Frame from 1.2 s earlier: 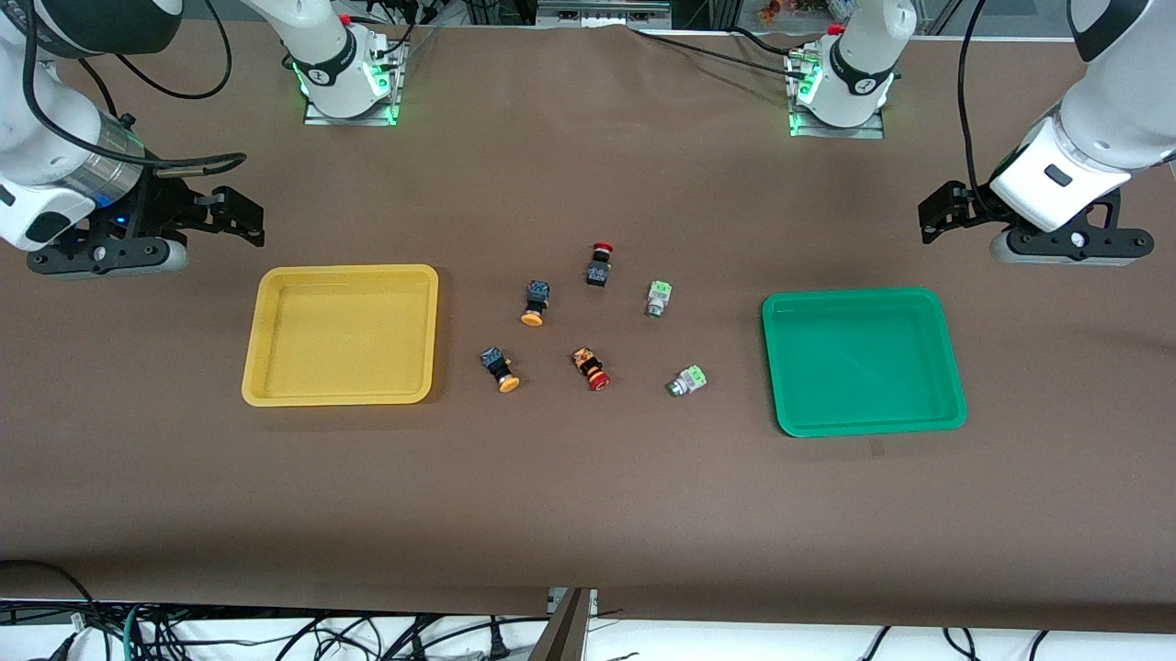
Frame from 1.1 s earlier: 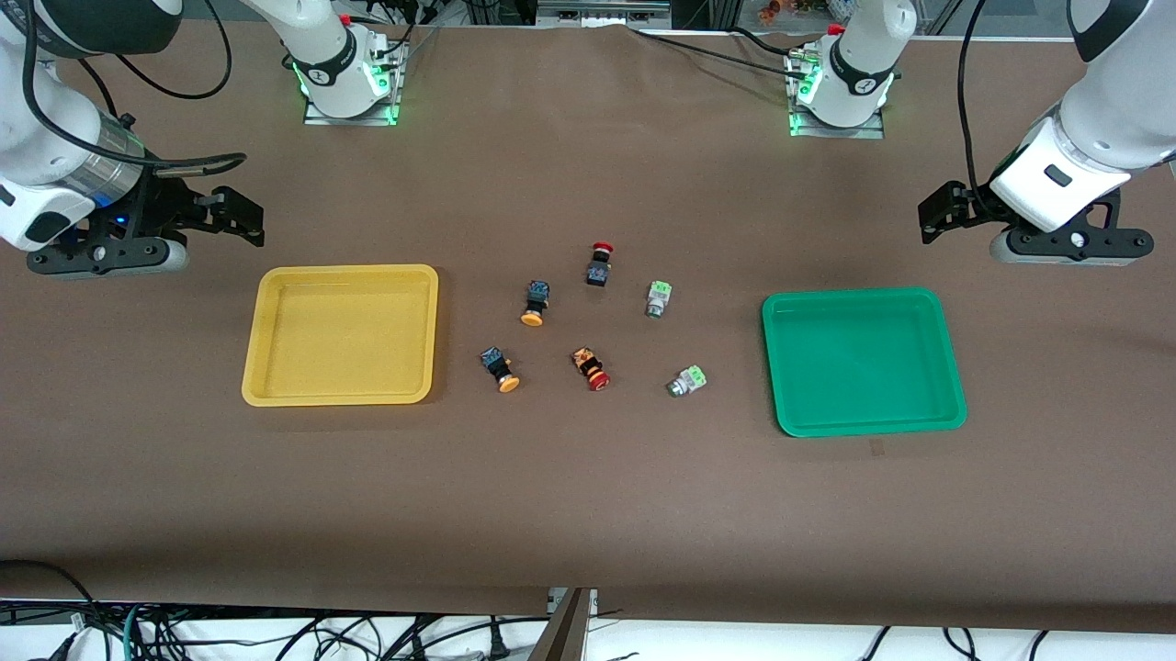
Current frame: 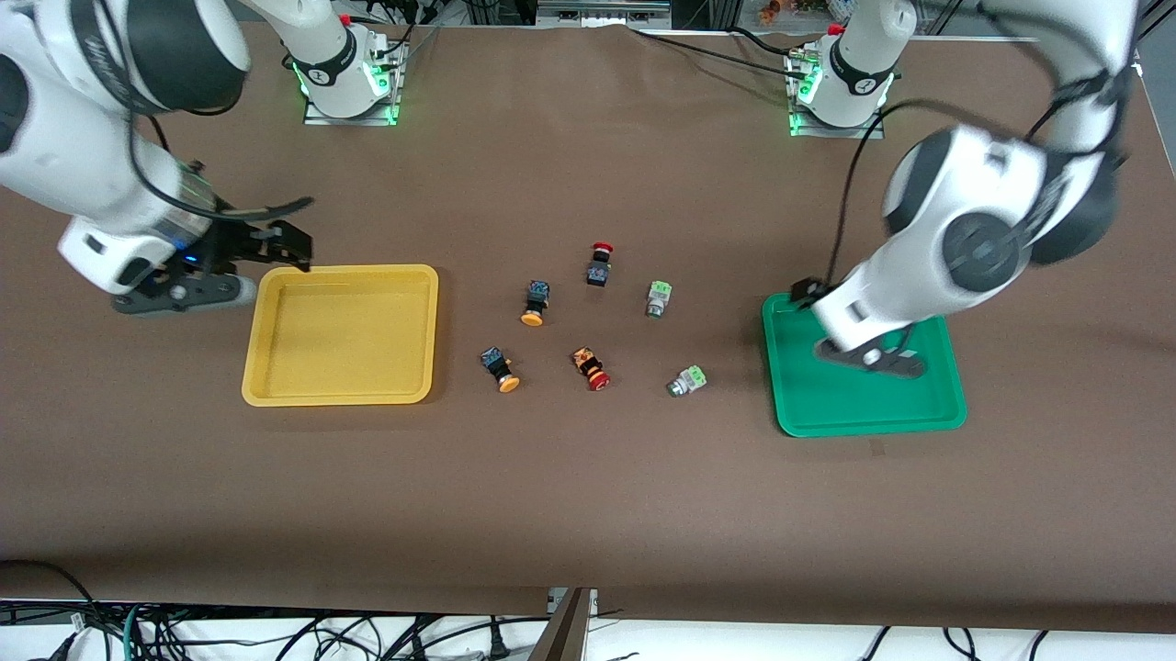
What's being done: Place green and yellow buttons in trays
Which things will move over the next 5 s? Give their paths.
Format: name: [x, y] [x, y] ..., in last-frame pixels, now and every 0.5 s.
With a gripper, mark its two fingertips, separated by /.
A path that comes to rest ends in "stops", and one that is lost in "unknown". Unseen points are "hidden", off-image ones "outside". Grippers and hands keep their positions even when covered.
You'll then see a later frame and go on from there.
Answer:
yellow button with black body: [500, 369] [500, 369] [500, 369] [500, 369] [500, 369] hidden hidden hidden hidden [356, 332] [356, 332]
green and white button: [687, 380] hidden hidden hidden hidden hidden hidden hidden [807, 367] stops
robot's left gripper: [807, 301]/[867, 312] [699, 376]/[745, 403] [671, 367]/[709, 398] [664, 358]/[700, 388] [679, 369]/[695, 383] [770, 359]/[790, 371] [795, 352]/[814, 363] [734, 331]/[782, 348] [648, 312]/[694, 324] [631, 295]/[675, 307] [635, 287]/[672, 298]
robot's right gripper: [233, 274]/[300, 266] [383, 346]/[438, 331] [457, 375]/[505, 362] [474, 378]/[520, 365] [485, 377]/[506, 371] [436, 375]/[458, 369] [345, 358]/[367, 352] [339, 337]/[379, 328] [444, 309]/[483, 312] [507, 303]/[544, 312] [522, 308]/[546, 314]

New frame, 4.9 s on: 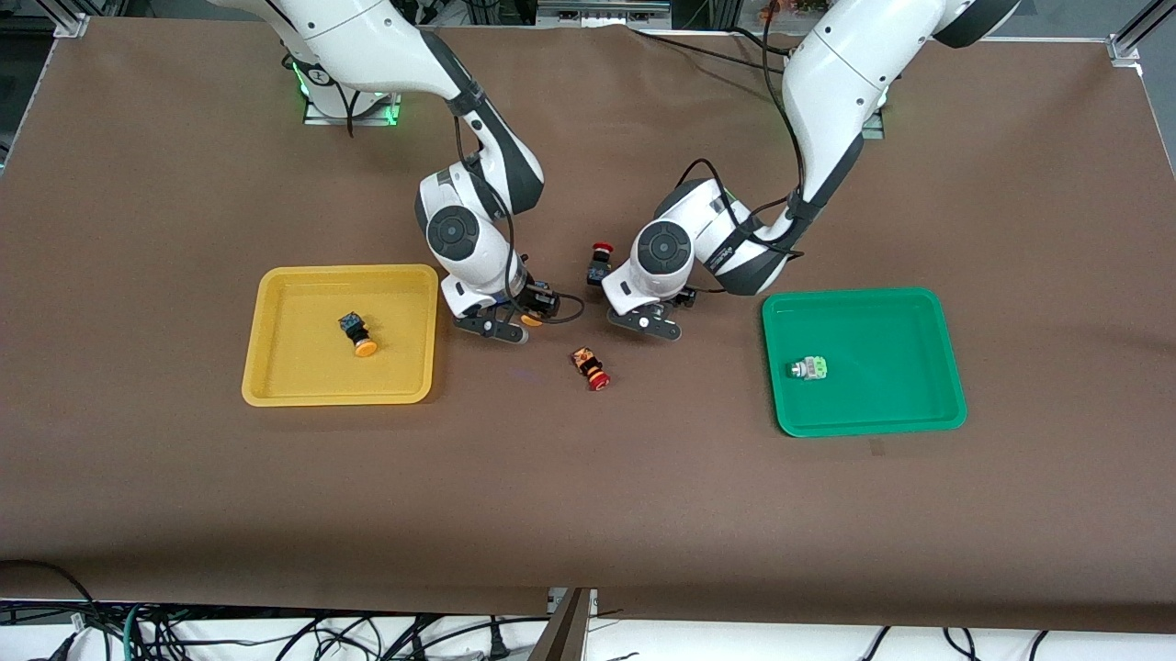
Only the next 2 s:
yellow button with black body: [535, 303] [506, 310] [429, 326] [390, 340] [392, 337]
robot's left gripper: [633, 287]/[674, 298] [663, 297]/[683, 301] [796, 327]/[818, 335] [858, 347]/[884, 360] [858, 340]/[914, 363]
robot's right gripper: [520, 307]/[548, 314] [507, 315]/[522, 318] [403, 334]/[420, 333] [383, 335]/[414, 334] [356, 335]/[408, 329]

